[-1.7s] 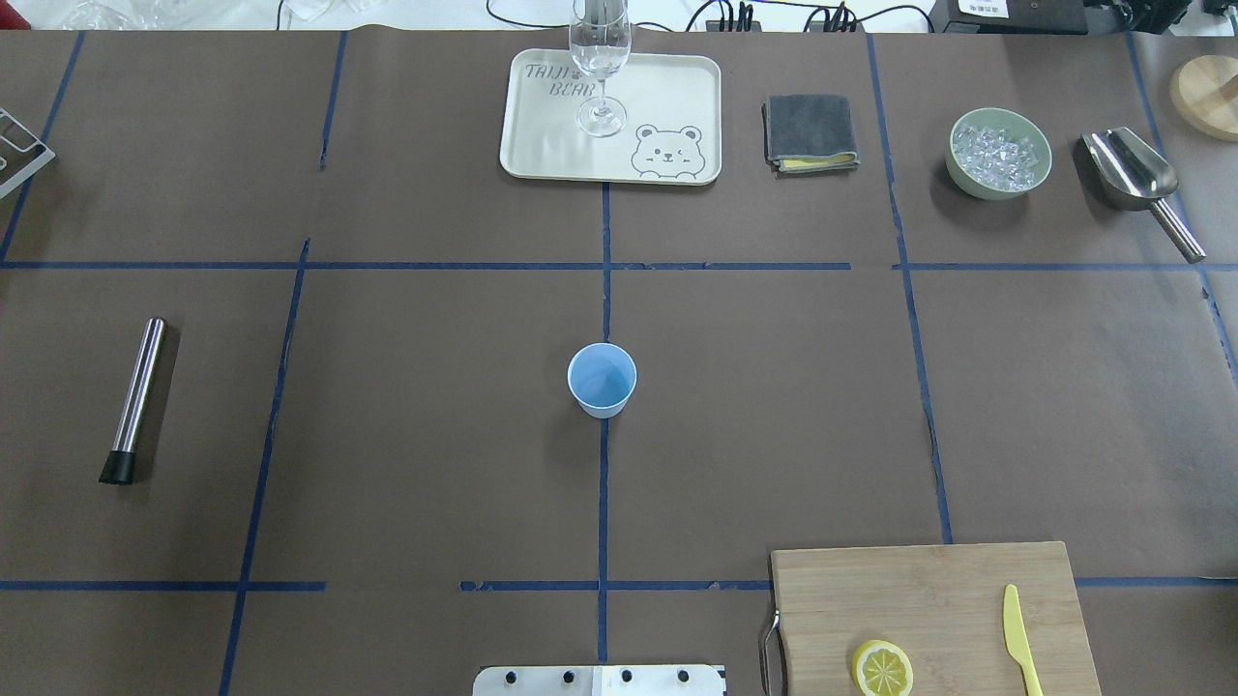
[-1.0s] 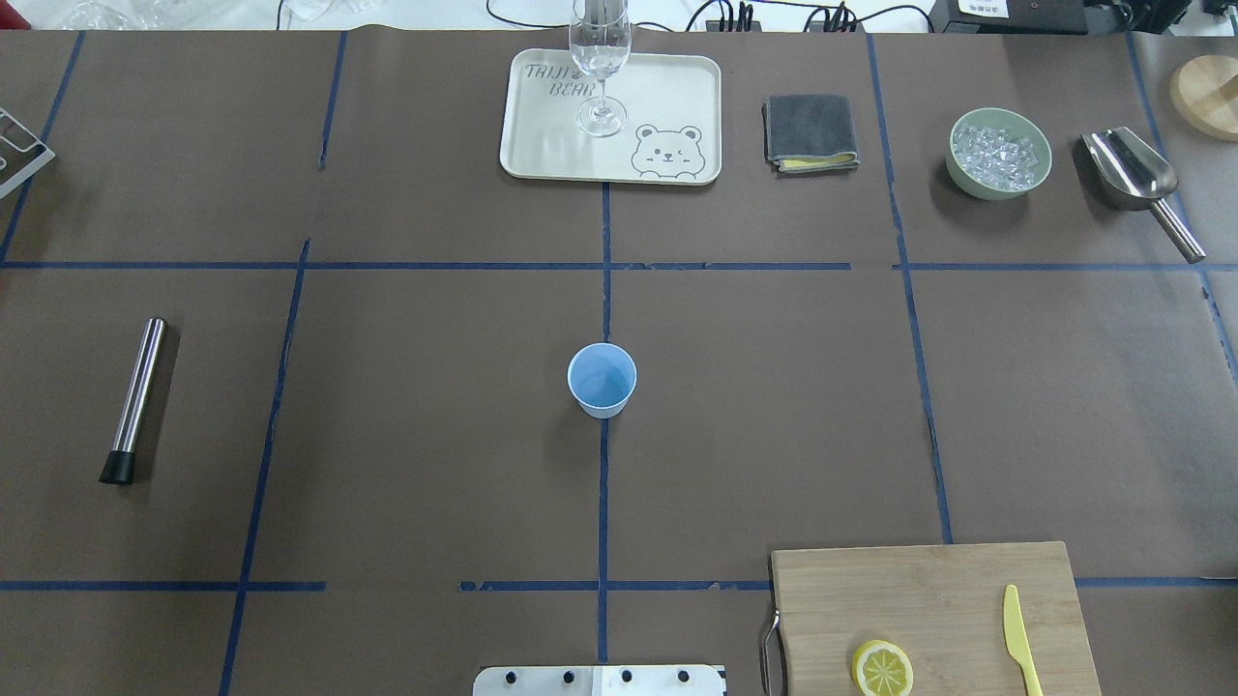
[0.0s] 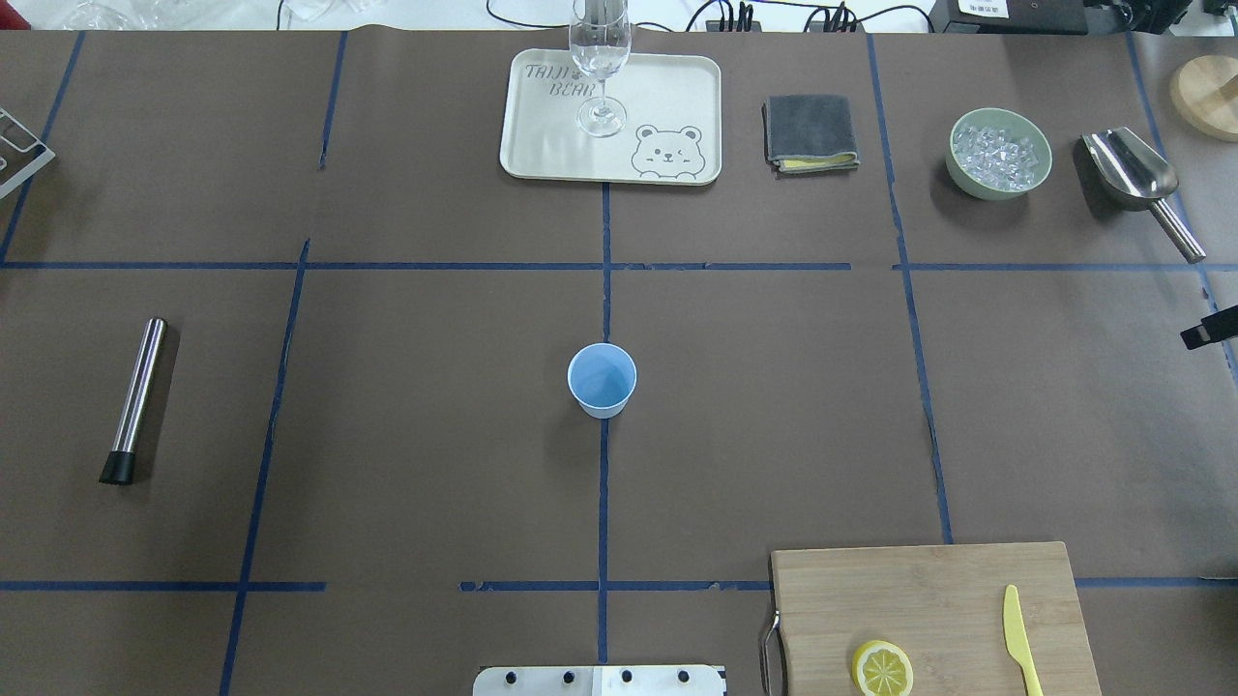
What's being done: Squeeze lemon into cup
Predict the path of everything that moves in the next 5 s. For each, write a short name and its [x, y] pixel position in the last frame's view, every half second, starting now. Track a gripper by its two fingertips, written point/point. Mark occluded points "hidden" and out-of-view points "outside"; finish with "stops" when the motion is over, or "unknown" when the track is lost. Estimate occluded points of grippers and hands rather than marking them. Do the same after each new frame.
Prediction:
robot's right gripper: [1191, 342]/outside [1053, 414]/[1111, 401] [908, 552]/[977, 540] [824, 626]/[908, 616] [829, 646]/[915, 637] [838, 668]/[923, 660] [843, 675]/[927, 666] [847, 677]/[925, 670] [851, 678]/[918, 671] [854, 678]/[908, 673] [859, 671]/[893, 668]

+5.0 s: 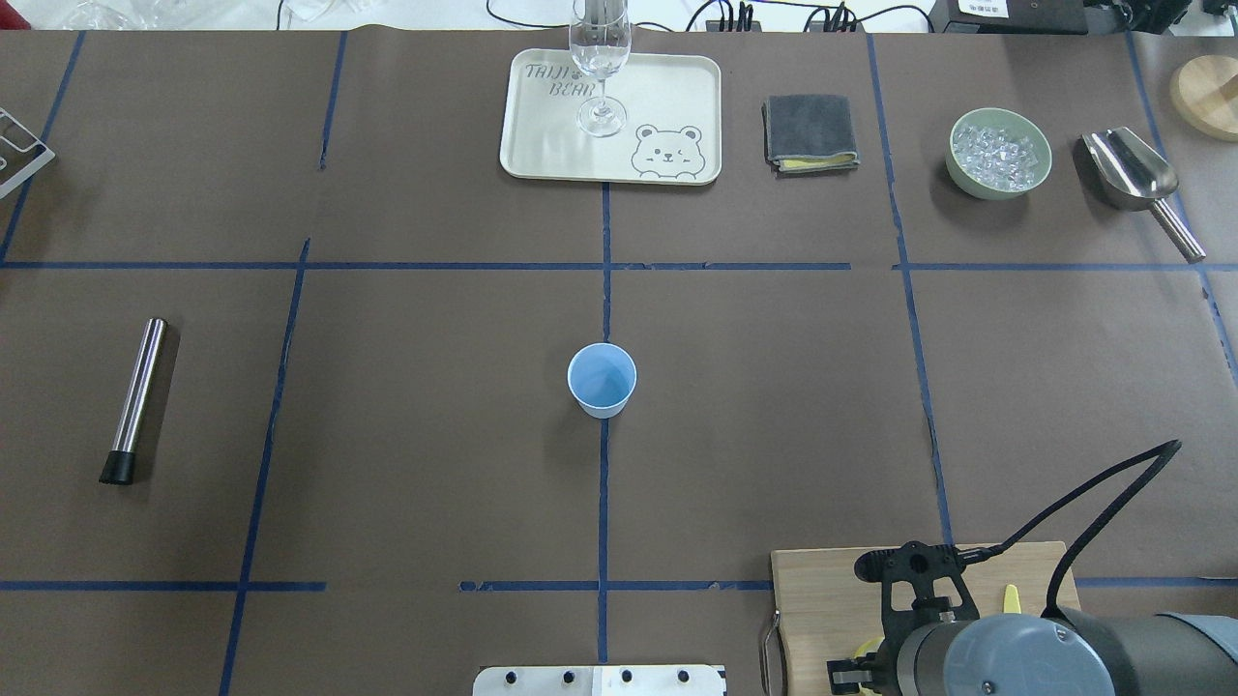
lemon slice: [876, 679] [819, 608] [762, 538] [702, 468] [632, 401] [599, 373] [601, 379] stops
robot's left gripper: outside outside outside outside outside outside outside outside outside/[46, 298] [53, 317]/[120, 323] [103, 344]/[167, 350]
robot's right gripper: [860, 669]/[893, 666] [834, 635]/[870, 635] [727, 511]/[763, 516] [623, 389]/[658, 398] [576, 359]/[610, 371] [579, 361]/[617, 374] [576, 360]/[626, 377] [568, 354]/[633, 376] [648, 335]/[724, 359] [707, 338]/[783, 360] [714, 340]/[789, 363]

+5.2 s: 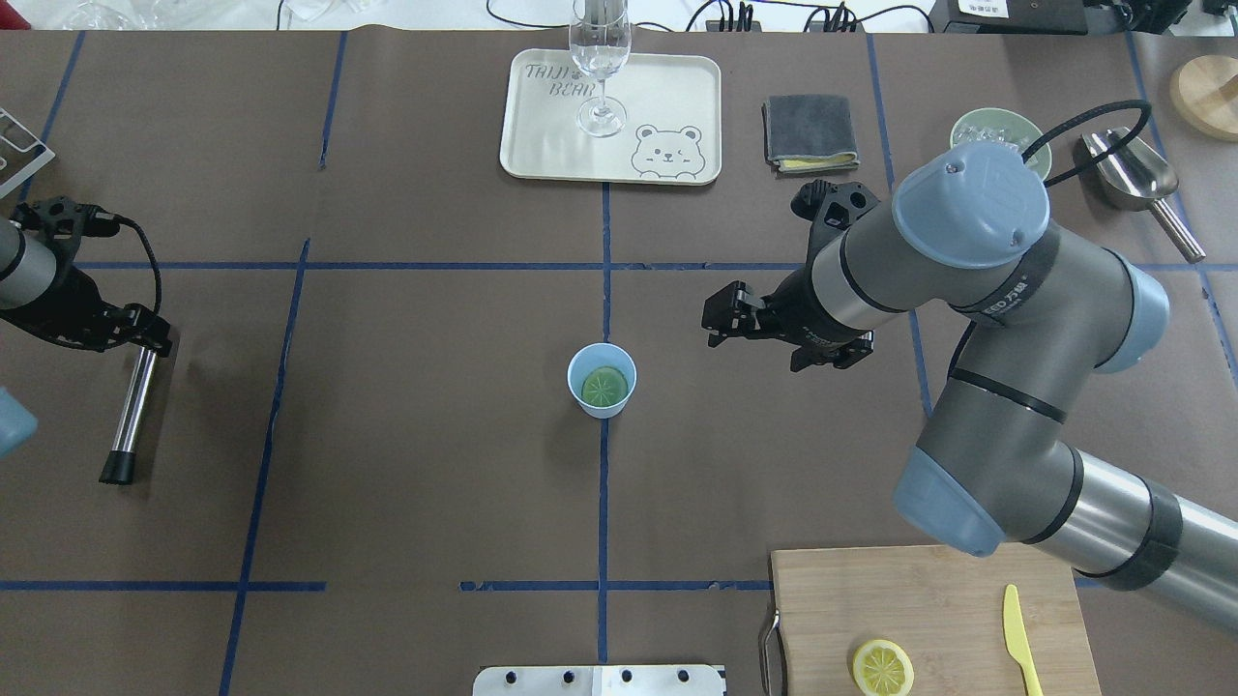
steel muddler with black tip: [135, 400] [131, 402] [128, 400] [185, 340] [297, 266] [439, 222] [532, 242] [584, 256] [592, 269] [587, 288] [588, 310]
robot's left gripper: [111, 347]/[170, 352] [130, 353]/[167, 357] [146, 353]/[166, 355] [191, 306]/[210, 312] [311, 196]/[333, 206] [442, 158]/[467, 167] [525, 177]/[552, 184] [579, 195]/[605, 199] [572, 213]/[598, 219] [571, 246]/[596, 252] [574, 263]/[600, 272]
robot's right gripper: [714, 341]/[789, 363] [712, 343]/[788, 365] [713, 343]/[788, 365] [718, 340]/[794, 363] [784, 328]/[861, 354] [901, 292]/[975, 320] [1017, 279]/[1091, 304] [1073, 277]/[1145, 296] stops

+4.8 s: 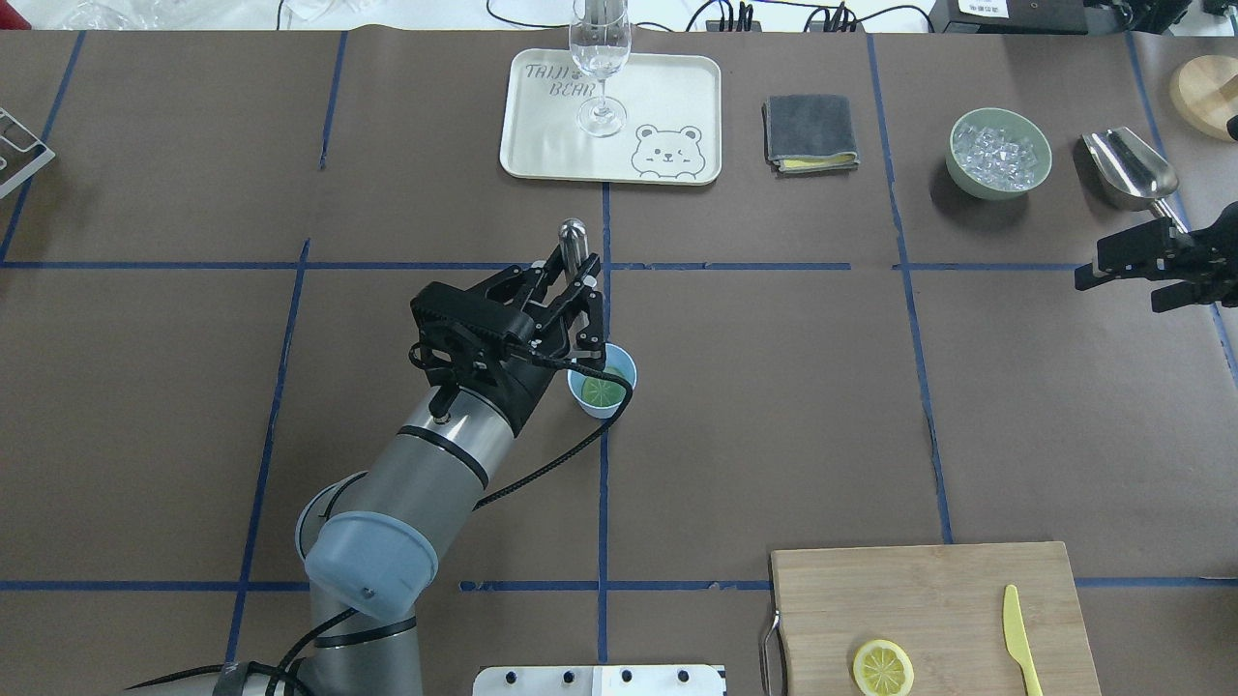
steel muddler with black tip: [584, 304] [592, 316] [598, 327] [598, 334] [603, 310] [609, 283] [614, 256] [598, 256] [462, 300] [280, 360] [97, 420]
robot's left gripper: [569, 251]/[595, 259] [581, 274]/[606, 283] [587, 289]/[611, 298] [588, 299]/[612, 308] [591, 304]/[615, 313] [606, 280]/[631, 292] [618, 208]/[646, 223] [595, 200]/[621, 216] [478, 208]/[500, 224] [280, 297]/[302, 307] [110, 366]/[133, 369]
robot's right gripper: [1079, 282]/[1152, 302] [1080, 282]/[1152, 303] [1080, 282]/[1153, 303] [1080, 281]/[1152, 303] [1079, 281]/[1152, 302] [1079, 281]/[1151, 302] [1076, 284]/[1148, 306] [1075, 285]/[1147, 308] [1075, 285]/[1147, 307] [1078, 290]/[1150, 313] [1090, 305]/[1163, 328]

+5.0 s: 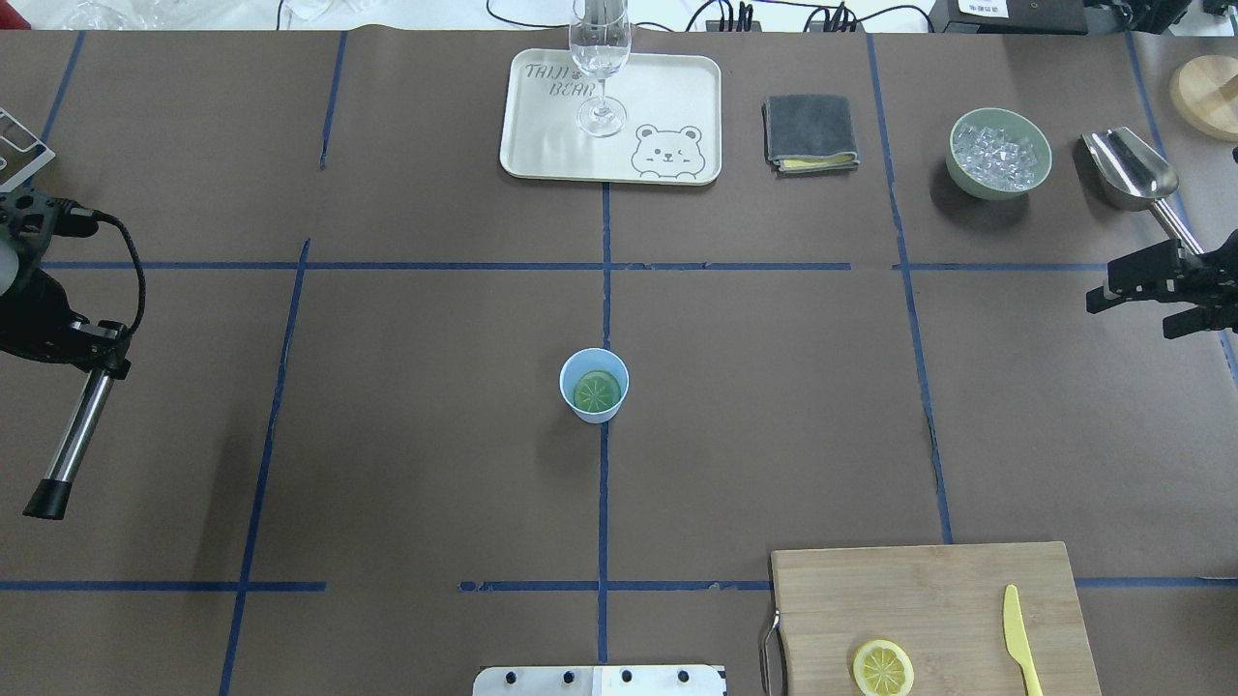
steel muddler with black tip: [81, 425] [96, 408] [110, 395] [120, 389] [125, 387] stops
robot's left gripper: [105, 368]/[128, 371] [96, 368]/[119, 370] [124, 351]/[147, 352] [134, 347]/[156, 349] [138, 346]/[160, 347] [138, 346]/[160, 348] [134, 345]/[163, 348] [116, 316]/[175, 323] outside outside outside
robot's right gripper: [1091, 306]/[1163, 329] [1094, 311]/[1167, 334] [1093, 311]/[1166, 334] [1094, 311]/[1167, 334] [1094, 311]/[1166, 335] [1094, 311]/[1166, 335] [1093, 310]/[1166, 334] [1094, 311]/[1166, 335] [1153, 339]/[1226, 348] outside outside

